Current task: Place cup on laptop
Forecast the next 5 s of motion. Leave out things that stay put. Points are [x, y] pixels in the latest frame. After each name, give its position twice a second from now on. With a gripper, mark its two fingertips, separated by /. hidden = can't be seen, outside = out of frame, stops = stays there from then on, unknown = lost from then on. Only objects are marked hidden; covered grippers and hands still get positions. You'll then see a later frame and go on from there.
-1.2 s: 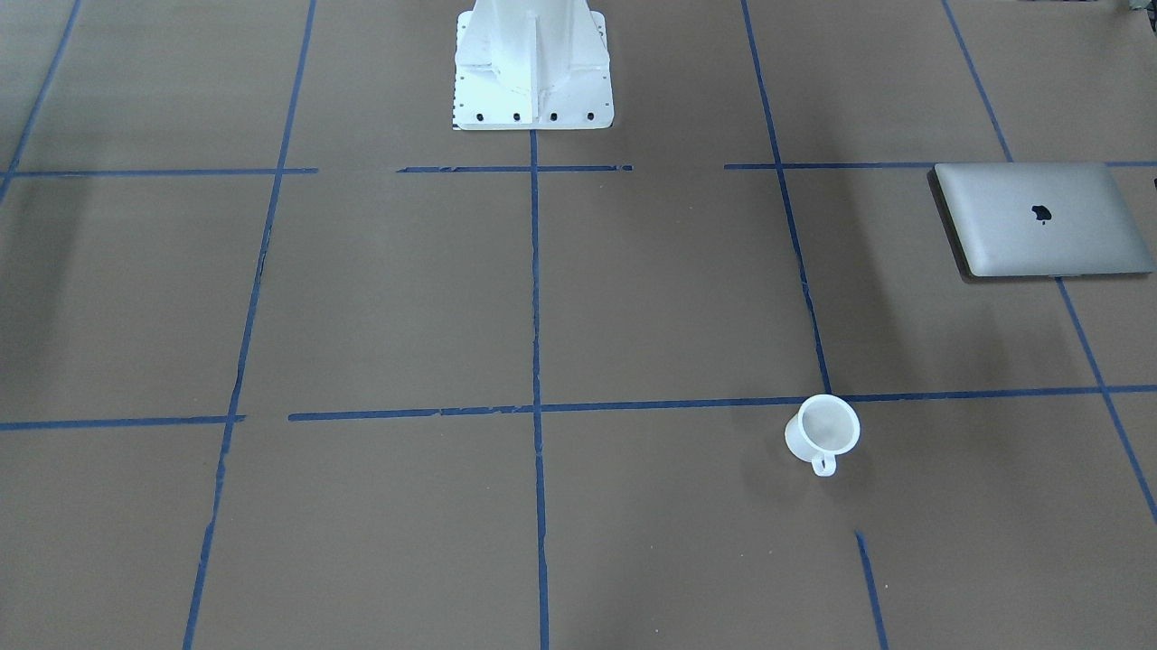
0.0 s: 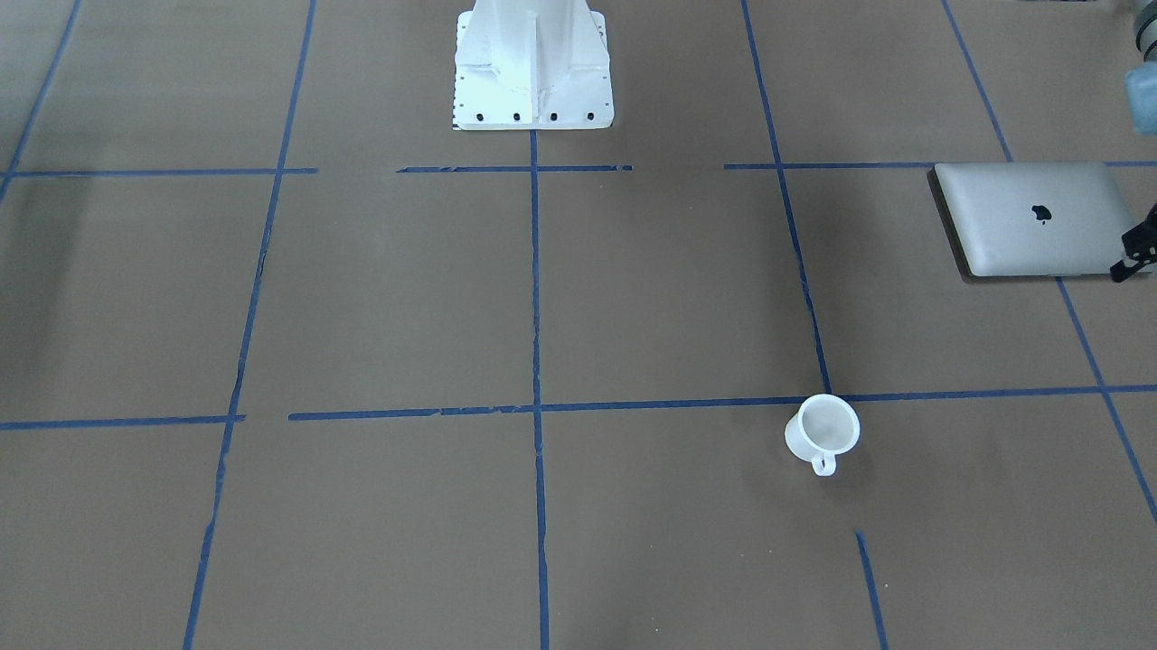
white cup: [823, 432] [823, 432] [823, 432] [823, 432] [812, 424] [905, 378] [1017, 326] [1098, 258] [1111, 187] [1094, 189] [1077, 191]
robot's left gripper: outside/[1115, 278] [1051, 412]/[979, 403] [917, 459]/[849, 463] [849, 467]/[787, 468] [817, 464]/[793, 464] [851, 474]/[839, 475] [1010, 410]/[996, 410] [1117, 301]/[1105, 300] [1113, 224]/[1102, 223] [1103, 225]/[1094, 225] [1082, 229]/[1073, 229]

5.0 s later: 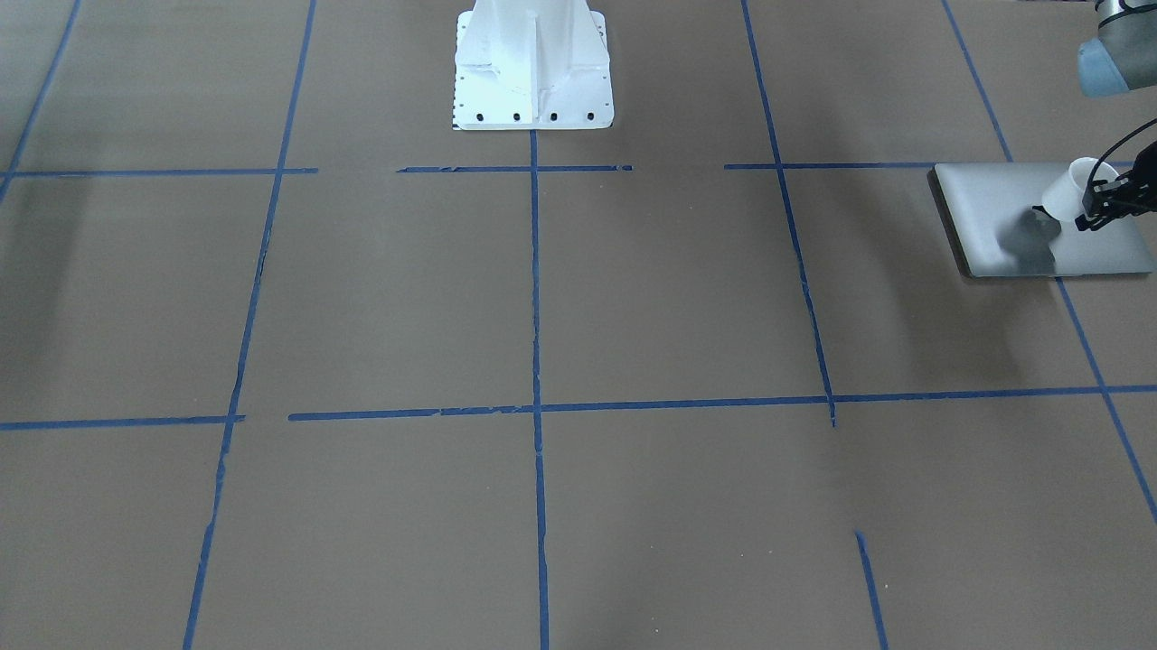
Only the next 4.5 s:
robot's left gripper: [1083, 229]/[1074, 229] [1065, 228]/[1056, 228] [1070, 231]/[1053, 230] [1092, 231]/[1038, 224] [1147, 214]/[1090, 205] outside outside stops

